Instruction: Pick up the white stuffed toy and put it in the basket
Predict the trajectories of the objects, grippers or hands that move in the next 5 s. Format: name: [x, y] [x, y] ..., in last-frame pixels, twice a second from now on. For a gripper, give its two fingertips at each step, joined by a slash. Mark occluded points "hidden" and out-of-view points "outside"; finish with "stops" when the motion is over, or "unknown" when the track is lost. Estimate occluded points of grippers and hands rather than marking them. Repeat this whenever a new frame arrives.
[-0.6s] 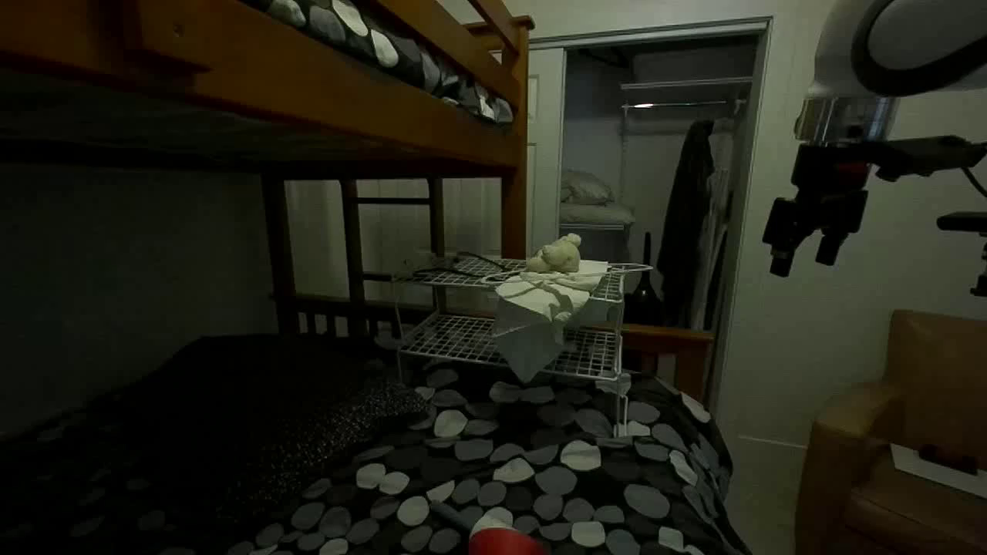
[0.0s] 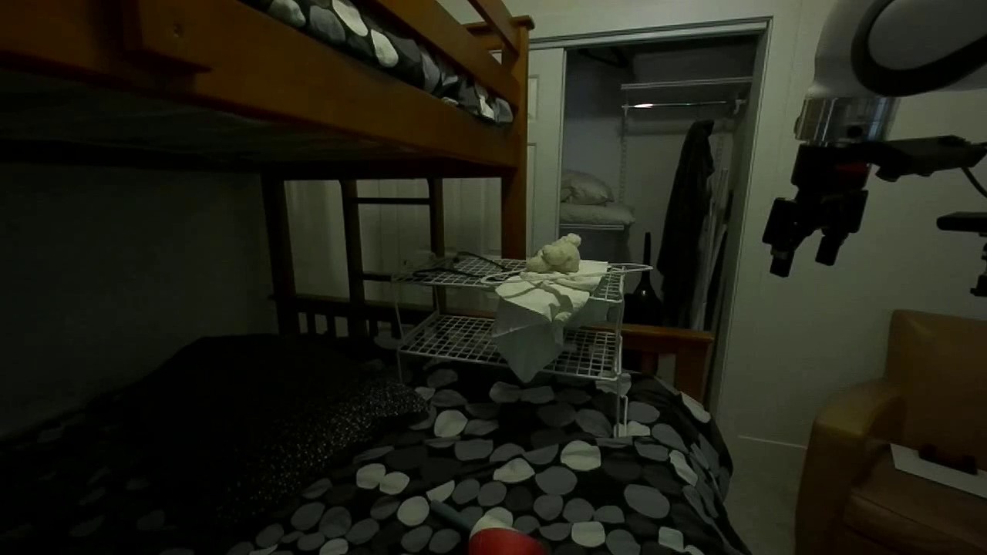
white stuffed toy: [555, 257] [555, 257] [555, 257] [555, 257] [555, 257] [555, 257] [555, 257] [555, 257] [554, 246] [548, 204] [541, 163]
gripper: [821, 265]/[779, 276] [763, 201]/[717, 203] [703, 193]/[668, 183] [672, 205]/[641, 190] [643, 236]/[610, 220] [587, 247]/[556, 231] [586, 244]/[550, 231] [586, 262]/[552, 252] [573, 268]/[558, 264] [565, 254]/[559, 252] [562, 177]/[557, 173]

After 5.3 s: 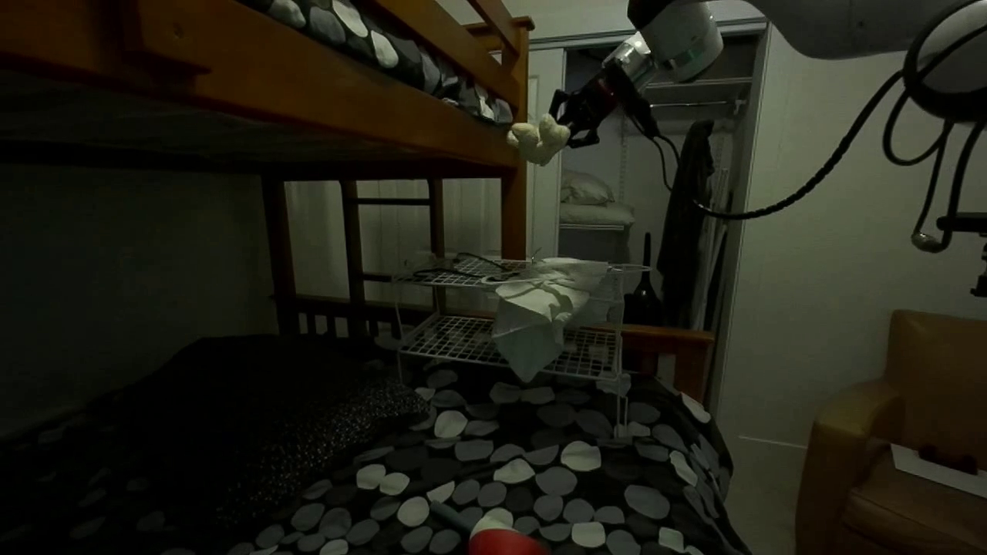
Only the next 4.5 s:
white stuffed toy: [538, 140] [527, 148] [506, 157] [494, 149] [481, 157] [427, 181] [369, 200] [353, 196] [418, 180] hidden
gripper: [545, 153]/[540, 148] [538, 160]/[533, 153] [515, 172]/[509, 163] [515, 161]/[508, 148] [514, 172]/[507, 159] [475, 197]/[463, 181] [410, 219]/[391, 198] [426, 214]/[409, 196] [521, 158]/[516, 138] [529, 177]/[523, 125]

